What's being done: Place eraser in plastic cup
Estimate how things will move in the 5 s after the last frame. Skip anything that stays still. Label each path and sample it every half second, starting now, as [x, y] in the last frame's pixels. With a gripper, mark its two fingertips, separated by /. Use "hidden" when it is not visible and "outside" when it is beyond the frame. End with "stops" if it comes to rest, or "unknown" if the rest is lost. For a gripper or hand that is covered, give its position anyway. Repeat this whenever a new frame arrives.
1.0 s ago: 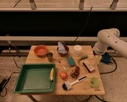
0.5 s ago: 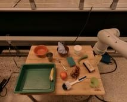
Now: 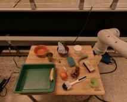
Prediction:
robot's right gripper: [95, 64]/[92, 52] [95, 64]/[92, 52] [95, 64]/[92, 52] [95, 64]/[92, 52] [94, 66]/[91, 54] [89, 68]/[91, 57] [88, 67]/[93, 58] [86, 67]/[92, 60] [84, 68]/[90, 61] [85, 67]/[89, 63] [86, 65]/[87, 65]

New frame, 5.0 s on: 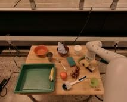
whiteboard eraser with black felt: [89, 67] [89, 65] [90, 64] [90, 65] [91, 66] [93, 68] [94, 71] [94, 73] [93, 75] [93, 76] [93, 76]
robot's right gripper: [86, 65]/[87, 65] [87, 62]/[87, 62] [88, 62]/[88, 61] [87, 63]/[87, 62] [88, 64]/[89, 64] [91, 66]/[91, 65] [92, 68]/[92, 68] [91, 71]/[92, 71] [92, 73]/[92, 73] [90, 75]/[91, 73] [89, 79]/[92, 70]

